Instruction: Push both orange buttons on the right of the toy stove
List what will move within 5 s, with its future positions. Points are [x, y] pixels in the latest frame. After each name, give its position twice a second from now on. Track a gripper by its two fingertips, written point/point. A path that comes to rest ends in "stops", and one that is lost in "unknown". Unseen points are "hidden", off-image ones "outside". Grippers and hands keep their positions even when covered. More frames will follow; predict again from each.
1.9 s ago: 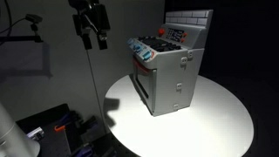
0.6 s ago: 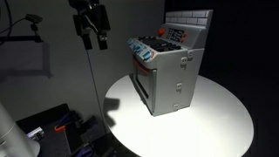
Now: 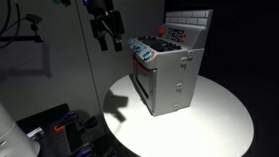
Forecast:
black robot gripper: [105, 50]/[119, 51] [123, 40]/[137, 40] [140, 31]/[153, 32] [147, 34]/[159, 35] [154, 36]/[165, 38] [157, 37]/[168, 40] [159, 37]/[169, 39] [166, 34]/[177, 36] [171, 32]/[182, 35] [176, 34]/[185, 38] [178, 35]/[187, 39]

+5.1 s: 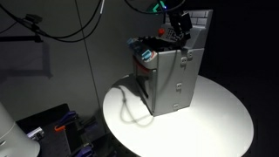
black robot gripper: [178, 35]/[187, 39] [180, 36]/[188, 40] [181, 36]/[189, 40] [182, 37]/[190, 41] [183, 37]/[191, 41] [184, 37]/[192, 41] [185, 37]/[194, 41] [184, 37]/[193, 40] [183, 37]/[192, 41] [182, 37]/[190, 41] [180, 37]/[189, 42]

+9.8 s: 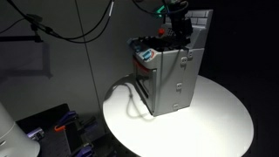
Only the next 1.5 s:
black robot gripper: [180, 39]/[187, 43] [169, 36]/[179, 39] [156, 28]/[167, 30] [143, 11]/[154, 10]

